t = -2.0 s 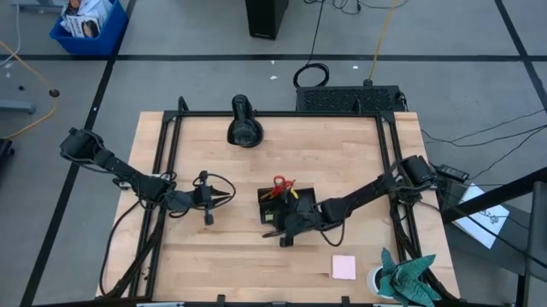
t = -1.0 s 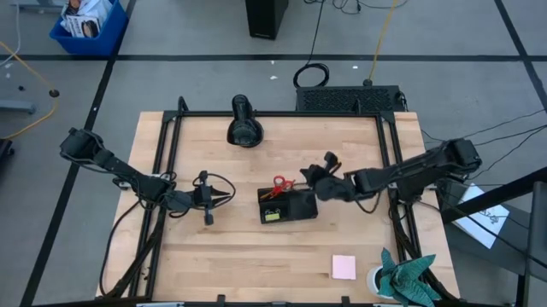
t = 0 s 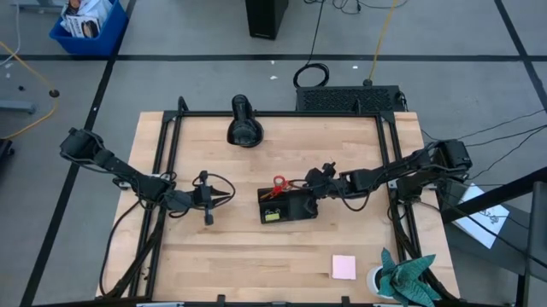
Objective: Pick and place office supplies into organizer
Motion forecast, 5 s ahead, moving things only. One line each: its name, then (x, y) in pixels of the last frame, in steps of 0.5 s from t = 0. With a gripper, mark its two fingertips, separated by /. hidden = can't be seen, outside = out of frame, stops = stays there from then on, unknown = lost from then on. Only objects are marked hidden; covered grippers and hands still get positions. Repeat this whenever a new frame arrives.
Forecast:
pink sticky note pad: (344, 267) (344, 267) (344, 267) (344, 267) (344, 267) (344, 267) (344, 267) (344, 267) hidden (332, 263) (325, 261)
robot's right gripper: (302, 186)/(302, 186) (302, 191)/(302, 191) (302, 194)/(302, 194) (302, 189)/(302, 189) (317, 210)/(317, 210) (341, 254)/(341, 254) (355, 266)/(355, 266) (357, 271)/(357, 271) (352, 277)/(352, 277) (342, 267)/(342, 267) (335, 256)/(335, 256)

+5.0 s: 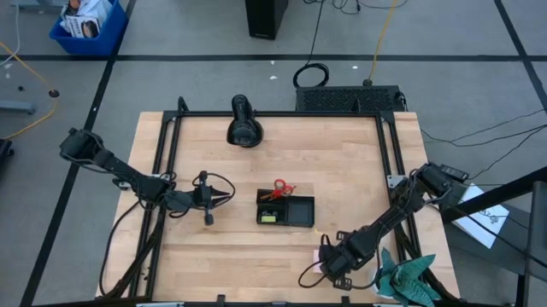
pink sticky note pad: (325, 261) (318, 258) (315, 258) stops
robot's left gripper: (231, 195)/(231, 197) (231, 194)/(231, 197) (235, 204)/(235, 206) (259, 239)/(258, 241) (292, 254)/(292, 257) (301, 251)/(301, 253) (302, 246)/(302, 248) (300, 251)/(299, 253) (295, 260)/(294, 262) (283, 243)/(283, 245) (286, 246)/(285, 248)
robot's right gripper: (335, 256)/(335, 256) (328, 253)/(328, 253) (328, 248)/(328, 248) (324, 237)/(324, 237) (324, 270)/(324, 267) (320, 281)/(317, 263) (317, 275)/(315, 260) (314, 279)/(313, 266) (313, 277)/(311, 264) stops

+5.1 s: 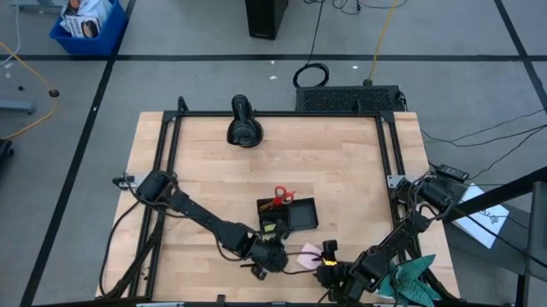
robot's left gripper: (288, 252)/(287, 254) (276, 273)/(275, 275) (272, 264)/(271, 266) (290, 262)/(290, 264) (303, 263)/(303, 265) (307, 258)/(307, 260) (306, 257)/(306, 259) (305, 268)/(304, 270) (302, 261)/(301, 264) (297, 264)/(296, 266) (299, 266)/(298, 268)
robot's right gripper: (312, 274)/(312, 261) (314, 276)/(313, 263) (313, 276)/(313, 262) (316, 269)/(317, 256) (324, 272)/(323, 259) (316, 277)/(314, 265) (312, 277)/(310, 264) (314, 272)/(315, 258) (319, 265)/(323, 253) (313, 260)/(318, 251) (320, 257)/(325, 250)

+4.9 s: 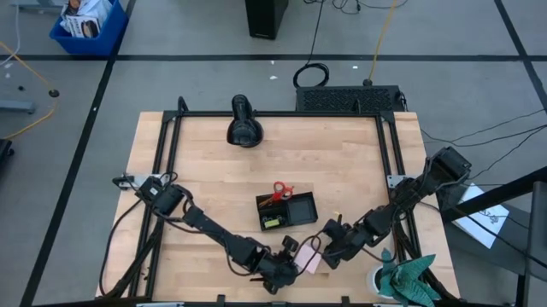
pink sticky note pad: (308, 258) (309, 258) (309, 258) (307, 258) (305, 251) (304, 235) (304, 205) (303, 203) (303, 206) stops
robot's left gripper: (298, 266)/(297, 268) (300, 263)/(299, 265) (301, 261)/(300, 263) (300, 261)/(300, 263) (291, 262)/(290, 264) (262, 254)/(261, 256) (252, 251)/(251, 253) (244, 251)/(244, 253) stops
robot's right gripper: (320, 257)/(325, 250) (317, 257)/(322, 250) (315, 262)/(319, 255) (316, 258)/(316, 258) (312, 255)/(312, 255) (315, 232)/(315, 232) (314, 207)/(314, 207) (312, 205)/(312, 205) (311, 209)/(311, 209) (308, 207)/(308, 207) (307, 212)/(308, 212)

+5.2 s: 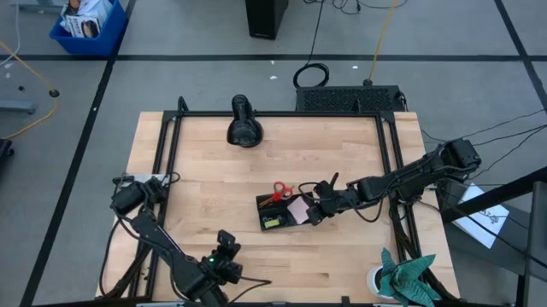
robot's left gripper: (241, 245)/(241, 247) (241, 243)/(240, 245) (241, 243)/(241, 245) (242, 246)/(242, 247) (242, 246)/(242, 248) (257, 249)/(257, 252) (271, 248)/(272, 251) (268, 238)/(269, 240) (269, 226)/(270, 228) (269, 224)/(269, 226) (271, 245)/(271, 247)
robot's right gripper: (306, 212)/(307, 212) (305, 214)/(309, 211) (301, 211)/(305, 208) (302, 210)/(306, 207) (300, 210)/(304, 204) (303, 197)/(303, 196) (312, 185)/(312, 185) (310, 180)/(310, 180) (310, 189)/(310, 189) stops

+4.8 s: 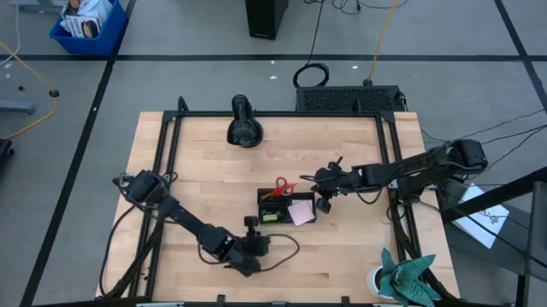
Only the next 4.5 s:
robot's left gripper: (271, 238)/(271, 240) (271, 230)/(270, 232) (237, 180)/(237, 183) (229, 195)/(228, 198) (221, 183)/(221, 185) (213, 181)/(212, 184) (212, 191)/(211, 194) stops
robot's right gripper: (310, 188)/(310, 188) (310, 189)/(310, 189) (317, 175)/(317, 175) (318, 174)/(318, 174) (331, 170)/(331, 170) (344, 173)/(344, 173) (346, 186)/(346, 186) (350, 180)/(350, 180) (352, 185)/(352, 185) (346, 185)/(346, 185)

